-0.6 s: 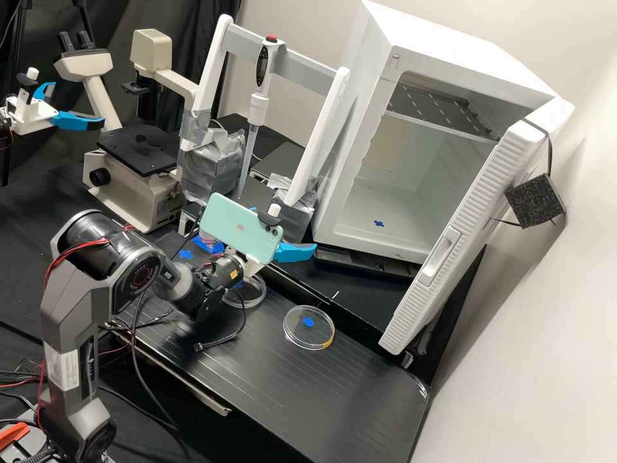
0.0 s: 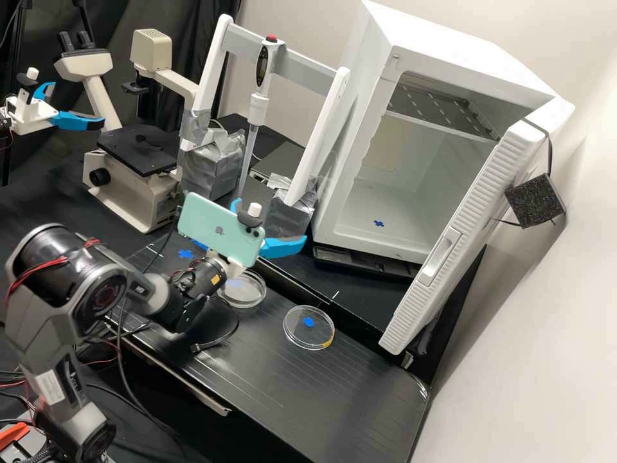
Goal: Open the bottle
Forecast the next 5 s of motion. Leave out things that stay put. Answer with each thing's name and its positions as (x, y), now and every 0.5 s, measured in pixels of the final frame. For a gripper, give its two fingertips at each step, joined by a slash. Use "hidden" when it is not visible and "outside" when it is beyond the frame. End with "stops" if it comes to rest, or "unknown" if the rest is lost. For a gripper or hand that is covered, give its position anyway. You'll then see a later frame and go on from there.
white bottle cap: hidden hidden hidden hidden hidden hidden (210, 225) (210, 225) (211, 222) (214, 213) (210, 211)
robot's right gripper: (305, 238)/(237, 198) (257, 216)/(180, 189) (227, 216)/(217, 213) (228, 221)/(218, 217) (228, 217)/(218, 213) (226, 215)/(215, 212) (223, 216)/(213, 213) (223, 216)/(213, 213) (223, 215)/(213, 211) (230, 202)/(220, 199) (230, 199)/(219, 195)

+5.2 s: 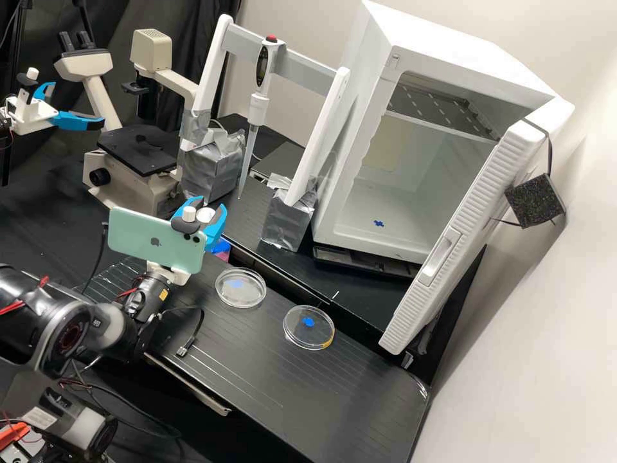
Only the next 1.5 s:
white bottle cap: (205, 215) (187, 228) (183, 235) (187, 232)
robot's right gripper: (219, 209)/(208, 204) (205, 227)/(194, 223) (197, 235)/(186, 232) (236, 251)/(156, 226)

